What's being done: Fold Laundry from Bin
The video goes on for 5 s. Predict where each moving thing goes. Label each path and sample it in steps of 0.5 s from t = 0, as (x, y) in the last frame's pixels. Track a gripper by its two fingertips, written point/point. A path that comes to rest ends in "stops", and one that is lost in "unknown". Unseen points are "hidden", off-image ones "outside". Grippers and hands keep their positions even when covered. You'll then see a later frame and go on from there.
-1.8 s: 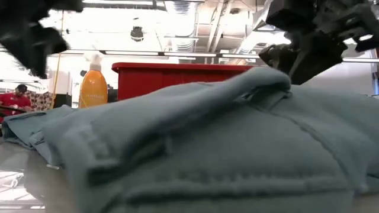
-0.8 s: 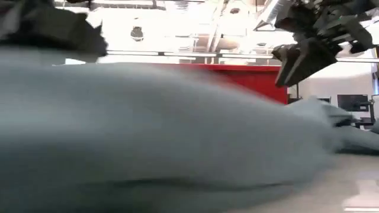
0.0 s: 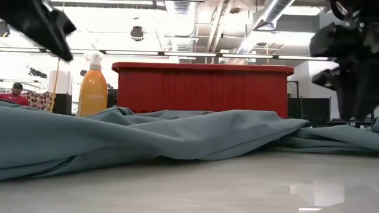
grey-green trousers: (148, 138) (148, 138) (145, 140) (157, 134) (169, 127) (166, 131) (175, 139) (143, 130) (158, 140) (161, 143) (160, 144)
left gripper: (72, 60)/(66, 61) (27, 131)/(15, 130) (3, 130)/(0, 130) (0, 130)/(0, 130) (0, 129)/(0, 129) (0, 129)/(0, 129) (0, 129)/(0, 129) (0, 124)/(0, 124) (0, 129)/(0, 129) (0, 126)/(0, 126) (15, 115)/(13, 116)
right gripper: (345, 121)/(360, 121) (361, 131)/(368, 131) (345, 124)/(351, 124) (308, 58)/(313, 58) (299, 0)/(304, 0) (303, 8)/(307, 8) (322, 40)/(326, 40) (334, 53)/(339, 53) (358, 83)/(363, 81) (352, 80)/(358, 78) (333, 69)/(339, 67)

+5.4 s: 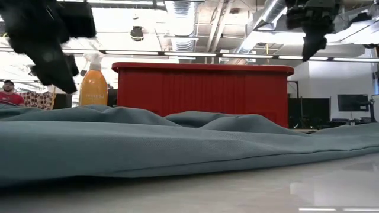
left gripper: (76, 92)/(66, 93) (115, 114)/(103, 115) (108, 120)/(99, 121) (102, 126)/(96, 127) (97, 130)/(93, 130) (96, 130)/(92, 130) (85, 131)/(81, 131) (57, 133)/(53, 133) stops
right gripper: (303, 60)/(306, 60) (262, 67)/(266, 68) (267, 91)/(273, 92) (273, 114)/(280, 115) (282, 105)/(289, 106) (289, 71)/(293, 72) (284, 75)/(288, 75) (280, 83)/(287, 83) (302, 116)/(313, 115) (296, 130)/(307, 131) (295, 130)/(300, 130)

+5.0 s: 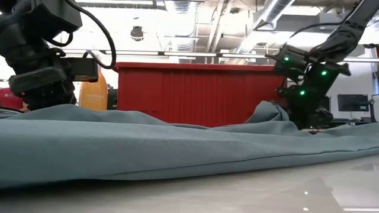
right gripper: (295, 130)/(300, 130) (302, 67)/(306, 67) (309, 66)/(313, 66) (319, 68)/(324, 68) (336, 79)/(344, 78) (327, 92)/(337, 90) (312, 127)/(321, 127) (308, 129)/(314, 129) (304, 125)/(309, 125) (302, 98)/(307, 98) (306, 76)/(310, 77)

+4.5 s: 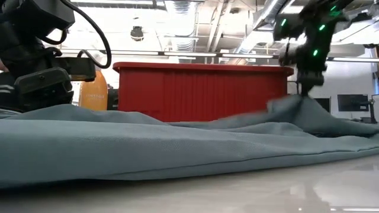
left gripper: (58, 133)/(54, 133) (59, 133)/(55, 133) (47, 130)/(43, 130) (45, 130)/(41, 130) (46, 130)/(42, 130) (46, 130)/(42, 130) (48, 125)/(44, 125) (44, 125)/(37, 124) (49, 115)/(36, 113) (83, 104)/(78, 105) (81, 127)/(66, 128)
right gripper: (302, 96)/(307, 96) (306, 75)/(311, 75) (315, 88)/(319, 88) (316, 84)/(320, 84) (316, 76)/(320, 77) (316, 69)/(320, 70) (318, 38)/(323, 39) (334, 46)/(339, 46) (331, 60)/(336, 60) (330, 63)/(335, 62) (329, 63)/(334, 62)

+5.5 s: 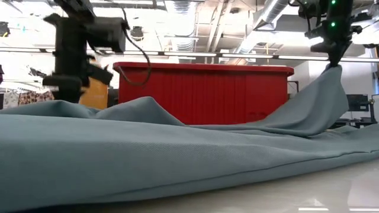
grey-green trousers: (163, 147) (157, 120) (162, 115) (153, 106) (163, 104) (157, 121) (169, 129) (153, 149) (153, 149) (153, 149) (155, 152)
left gripper: (70, 118)/(67, 118) (65, 51)/(61, 51) (54, 50)/(49, 50) (27, 10)/(23, 10) outside (0, 41)/(0, 41) (0, 62)/(0, 62) (32, 74)/(25, 74) (18, 83)/(13, 83) (0, 106)/(0, 105) (0, 119)/(0, 119)
right gripper: (330, 67)/(335, 66) (328, 67)/(333, 67) (340, 62)/(345, 62) (350, 60)/(354, 60) (378, 64)/(378, 64) (378, 78)/(378, 78) (378, 70)/(378, 70) (377, 76)/(378, 75) (357, 68)/(366, 67) (316, 87)/(321, 89) (276, 89)/(281, 91)

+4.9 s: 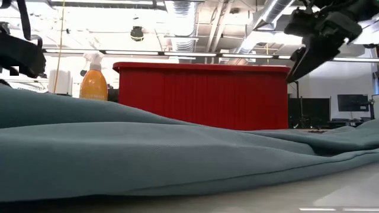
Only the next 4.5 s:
grey-green trousers: (154, 150) (157, 157) (156, 149) (155, 142) (154, 138) (151, 136) (151, 136) (151, 136) (149, 135) (133, 128)
left gripper: (0, 118)/(0, 118) (0, 121)/(0, 121) (2, 120)/(0, 120) (4, 119)/(0, 119) (3, 106)/(0, 105) (1, 84)/(0, 83) (0, 89)/(0, 88) (0, 101)/(0, 101) (0, 104)/(0, 104) (0, 53)/(0, 53)
right gripper: (287, 81)/(291, 83) (233, 122)/(243, 126) (233, 113)/(240, 116) (232, 103)/(237, 105) (242, 93)/(246, 95) (259, 82)/(263, 84) (263, 79)/(267, 81) stops

